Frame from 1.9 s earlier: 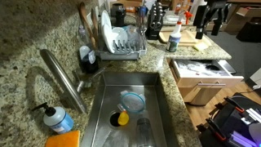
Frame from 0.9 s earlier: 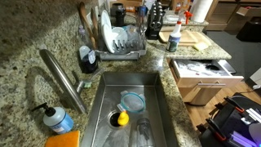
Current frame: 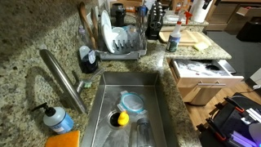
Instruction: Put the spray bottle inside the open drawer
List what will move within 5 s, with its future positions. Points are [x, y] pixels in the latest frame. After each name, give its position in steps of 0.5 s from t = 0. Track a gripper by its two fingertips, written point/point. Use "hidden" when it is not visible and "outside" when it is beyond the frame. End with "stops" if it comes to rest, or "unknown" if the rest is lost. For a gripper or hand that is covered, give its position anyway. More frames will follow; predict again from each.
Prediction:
gripper: [215, 5]/[205, 8] [212, 7]/[202, 11] [190, 11]/[179, 15] [200, 1]/[187, 5] [207, 5]/[196, 7] [199, 5]/[190, 5] [193, 7]/[184, 6] [186, 14]/[177, 15] [187, 16]/[178, 17] stops

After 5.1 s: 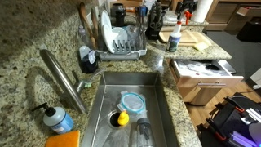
white spray bottle with red trigger: [176, 35] [176, 35] [175, 34] [174, 34] [185, 30] [196, 26] [196, 33] [195, 40] [194, 47] [194, 49] [194, 53]
gripper: [188, 19]/[179, 19] [185, 20]/[178, 20] [179, 20]/[176, 20] [179, 19]/[176, 19] [190, 8]/[187, 8] [204, 7]/[200, 7] [207, 20]/[203, 20] [213, 24]/[210, 24] [201, 31]/[197, 31] [201, 33]/[198, 33] [202, 39]/[198, 39]

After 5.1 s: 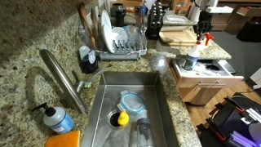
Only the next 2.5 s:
white spray bottle with red trigger: [194, 54] [193, 55] [193, 56] [194, 58] [196, 59] [198, 60]
gripper: [202, 40]/[198, 40] [200, 41]/[197, 41] [200, 42]/[196, 42] [203, 39]/[196, 40] [208, 29]/[196, 27] [214, 2]/outside

